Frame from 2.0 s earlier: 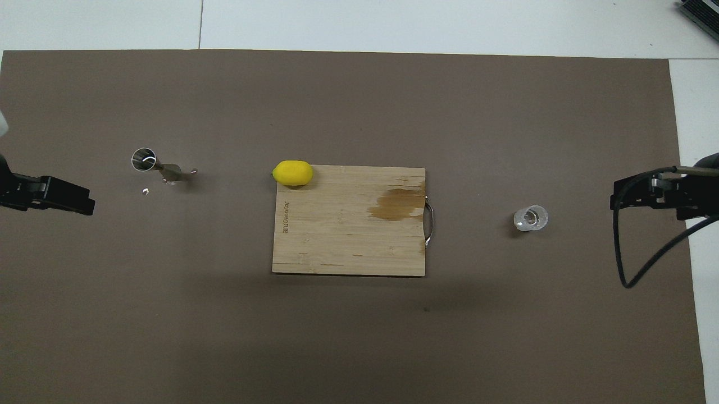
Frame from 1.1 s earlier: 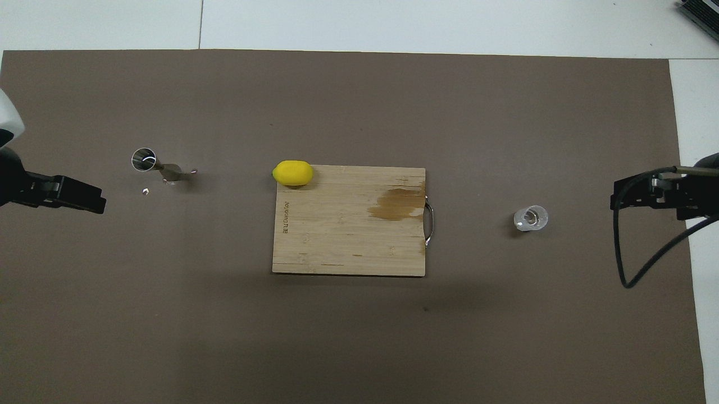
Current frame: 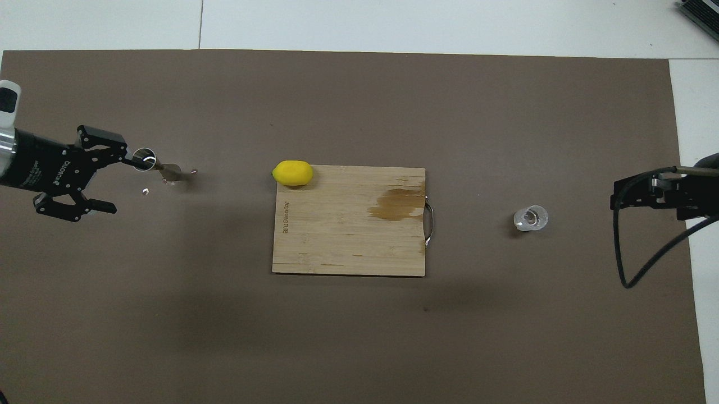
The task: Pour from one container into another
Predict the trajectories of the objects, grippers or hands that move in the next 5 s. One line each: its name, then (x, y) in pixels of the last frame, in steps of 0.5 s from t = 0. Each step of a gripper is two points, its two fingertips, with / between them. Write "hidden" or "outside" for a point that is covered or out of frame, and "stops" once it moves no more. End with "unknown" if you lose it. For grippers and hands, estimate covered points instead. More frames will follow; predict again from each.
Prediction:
steel jigger: (147, 160) (147, 160) (147, 160) (147, 160) (147, 160) (147, 160) (147, 160) (148, 160) (149, 160) (220, 139) (301, 141)
robot's left gripper: (139, 165)/(113, 207) (113, 140)/(122, 189) (109, 145)/(131, 181) (122, 147)/(145, 180) (133, 148)/(155, 177) (137, 151)/(155, 176) (138, 152)/(154, 174) (140, 154)/(153, 170) (141, 150)/(154, 166) (208, 127)/(219, 145) (298, 129)/(310, 150)

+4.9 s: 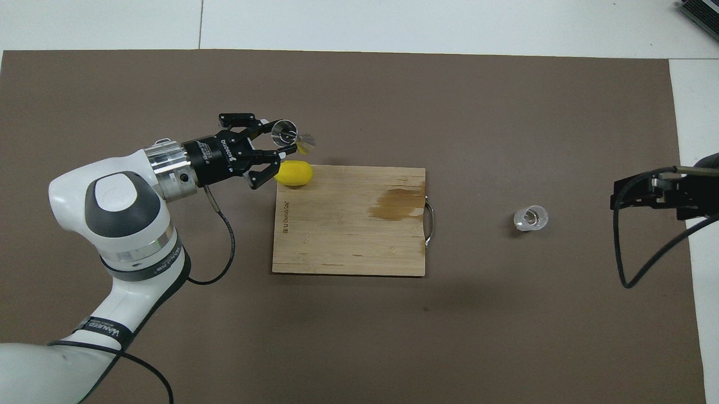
steel jigger: (285, 135) (345, 157) (395, 188) (405, 196) stops
robot's left gripper: (279, 124)/(291, 145) (351, 153)/(364, 174) (394, 180)/(407, 200) (399, 185)/(412, 204) (398, 184)/(411, 203) (398, 184)/(411, 202) (392, 180)/(414, 211) (395, 175)/(420, 212) (393, 137)/(418, 181) (295, 67)/(319, 118) (195, 44)/(211, 100)
robot's right gripper: (677, 212)/(615, 203) (678, 212)/(615, 203) (673, 220)/(615, 192) (644, 218)/(611, 169) (609, 214)/(596, 165) (579, 221)/(571, 179) (558, 236)/(550, 197) (540, 239)/(533, 201) (534, 239)/(527, 202) (527, 238)/(519, 203) (526, 226)/(522, 206)

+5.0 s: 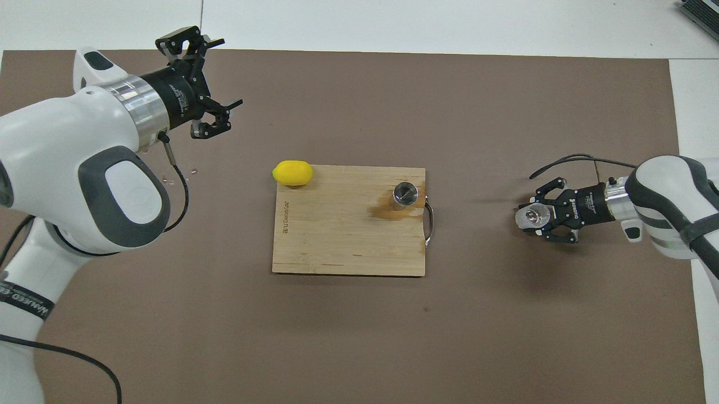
small clear glass: (532, 217) (516, 188) (477, 169) (455, 169) (437, 169) (427, 173) hidden hidden hidden hidden hidden
robot's left gripper: (194, 44)/(209, 100) (155, 84)/(139, 131) (143, 149)/(96, 167) (107, 194)/(51, 195) (91, 200)/(28, 199) (91, 201)/(28, 200) (92, 201)/(29, 200) (92, 201)/(29, 200) (92, 201)/(29, 200) stops
robot's right gripper: (526, 226)/(522, 205) (506, 203)/(504, 181) (472, 187)/(471, 165) (450, 188)/(448, 165) (440, 187)/(438, 163) (434, 186)/(430, 162) (434, 187)/(428, 164) (435, 189)/(428, 167) stops

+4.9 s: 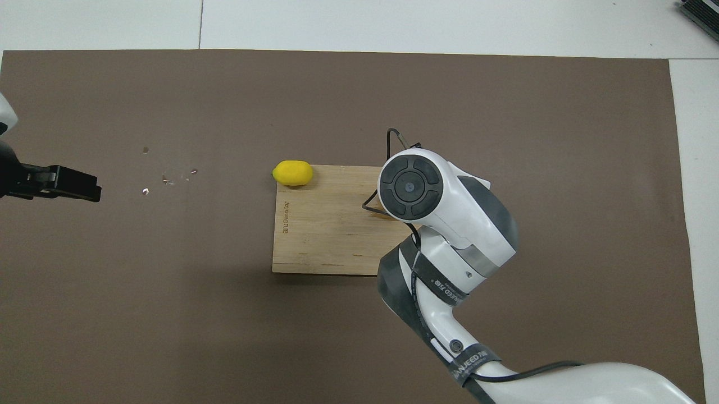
small clear glass: hidden hidden hidden (430, 188) (462, 186) (494, 191) (517, 213) (525, 220) stops
robot's right gripper: (439, 191)/(429, 170) (436, 193)/(426, 172) (430, 197)/(422, 175) (440, 193)/(437, 170) (469, 195)/(467, 172) (497, 211)/(495, 189) (508, 226)/(506, 205) (515, 232)/(514, 212) (533, 241)/(534, 203) (564, 238)/(564, 198) (576, 243)/(564, 202)

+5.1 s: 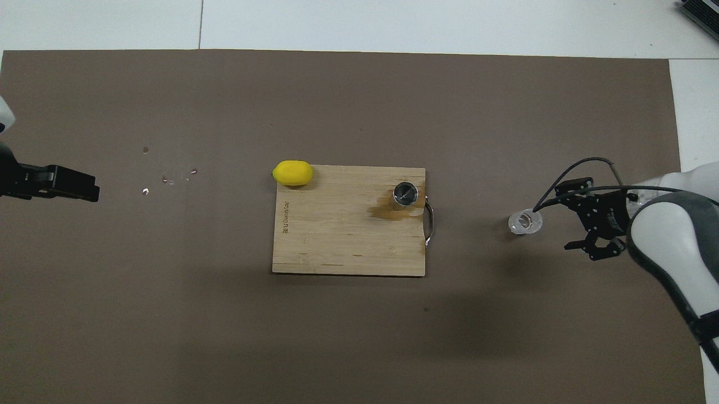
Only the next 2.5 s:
robot's right gripper: (567, 243)/(548, 204) (545, 239)/(505, 217) (585, 205)/(534, 196) (627, 201)/(567, 194) (632, 202)/(572, 199) (631, 201)/(571, 200)

